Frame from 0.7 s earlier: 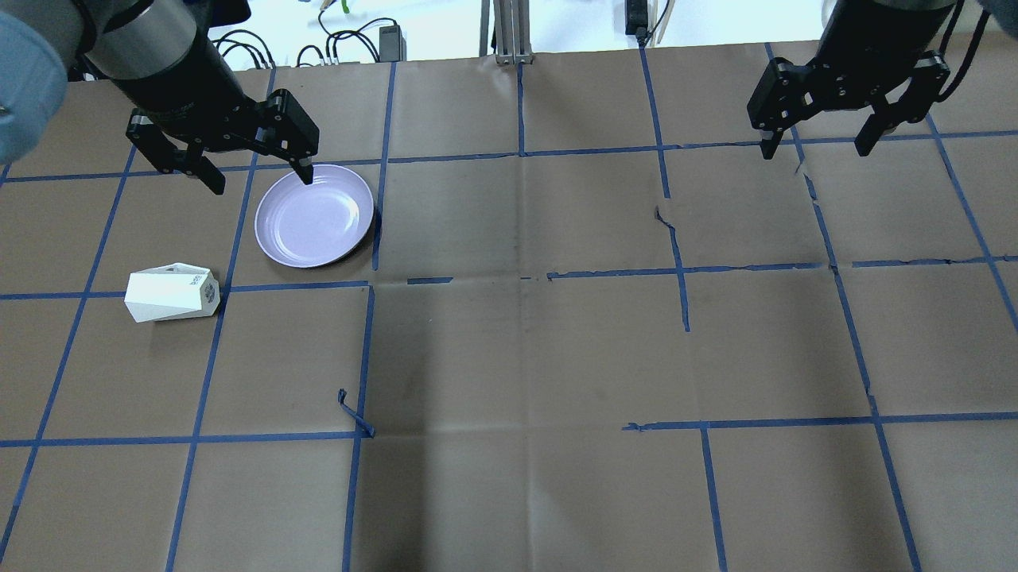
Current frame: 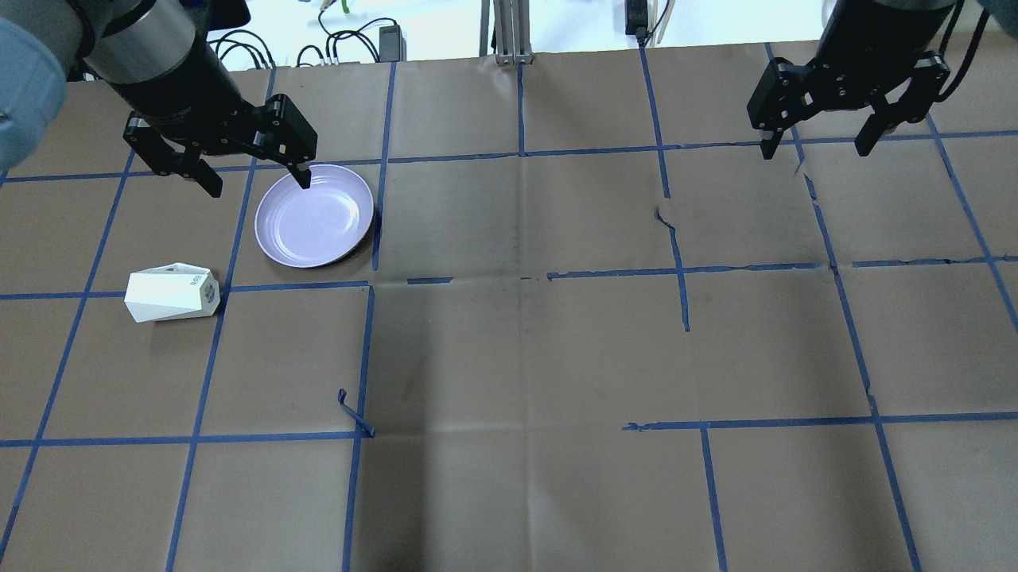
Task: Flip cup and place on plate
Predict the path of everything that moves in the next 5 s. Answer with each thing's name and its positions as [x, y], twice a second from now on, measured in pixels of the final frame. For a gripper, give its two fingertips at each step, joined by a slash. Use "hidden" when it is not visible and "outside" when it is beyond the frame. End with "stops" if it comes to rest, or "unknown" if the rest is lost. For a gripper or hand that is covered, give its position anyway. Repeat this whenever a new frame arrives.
white faceted cup: [172, 292] [172, 292] [172, 292] [172, 292] [172, 292] [172, 292] [172, 292] [172, 292] [172, 292] [172, 265] [172, 234]
robot's left gripper: [224, 192]/[305, 183] [181, 196]/[261, 186] [47, 216]/[122, 206] [3, 255]/[63, 243] [38, 278]/[77, 264] [80, 296]/[96, 281] [114, 297]/[115, 284] [139, 298]/[133, 283] [147, 292]/[144, 284] [139, 278]/[138, 277] [149, 223]/[149, 222]

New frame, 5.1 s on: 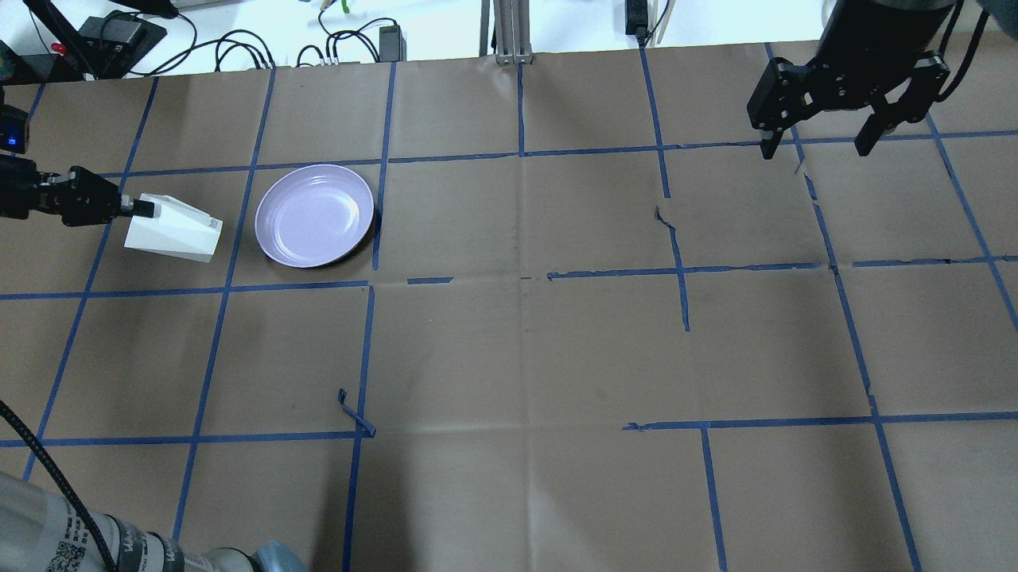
white faceted cup: [172, 229] [219, 190] [275, 169] [296, 191] [305, 201] stops
robot's left gripper: [157, 213]/[158, 212] [223, 174]/[224, 173] [291, 158]/[293, 158] [316, 182]/[318, 183] [317, 193]/[319, 193] [303, 190]/[332, 199] [267, 167]/[323, 182] [233, 177]/[304, 181] [240, 184]/[318, 183] stops

